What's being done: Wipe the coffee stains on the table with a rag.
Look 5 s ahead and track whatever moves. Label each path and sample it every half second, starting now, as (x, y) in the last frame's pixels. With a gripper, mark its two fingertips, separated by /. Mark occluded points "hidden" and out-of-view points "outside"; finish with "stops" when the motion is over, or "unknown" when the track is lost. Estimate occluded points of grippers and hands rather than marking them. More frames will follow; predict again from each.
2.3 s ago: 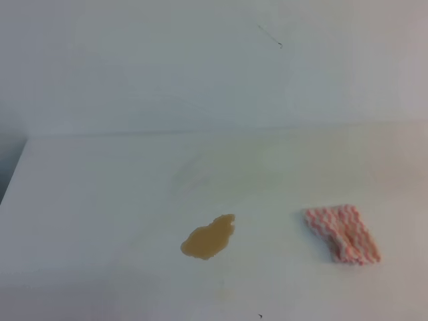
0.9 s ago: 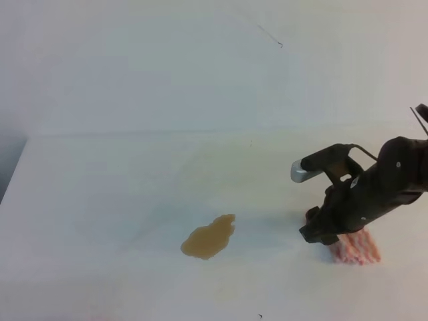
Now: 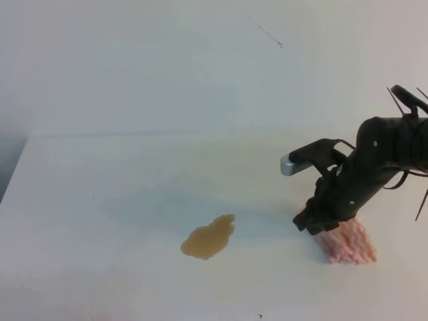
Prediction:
pink and white zigzag rag: (342, 233) (342, 233) (342, 233) (339, 234) (327, 235) (307, 236) (274, 234) (241, 233) (231, 237) (223, 237) (215, 239)
black robot gripper: (298, 223)/(313, 231) (297, 206)/(311, 216) (290, 218)/(306, 227) (284, 233)/(303, 239) (277, 229)/(295, 235) (261, 226)/(278, 232) (232, 221)/(247, 230) (203, 217)/(216, 229) (195, 216)/(206, 232) (189, 210)/(198, 228) (183, 212)/(190, 232)

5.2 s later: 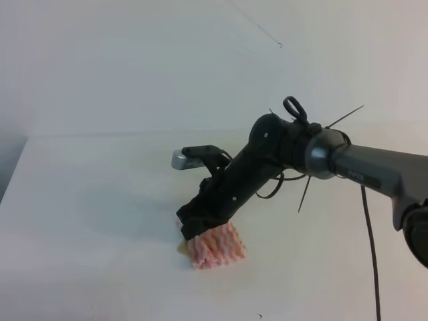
pink and white zigzag rag: (213, 241) (200, 246) (187, 251) (205, 242) (244, 220) (295, 210) (352, 212) (370, 209) (349, 225) stops
black robot gripper: (181, 216)/(187, 237) (168, 220)/(174, 241) (155, 224)/(160, 245) (173, 217)/(182, 236) (224, 185)/(235, 204) (281, 170)/(292, 188) (335, 175)/(347, 190) (355, 176)/(364, 191) (352, 160)/(364, 167) (390, 142)/(405, 156) outside

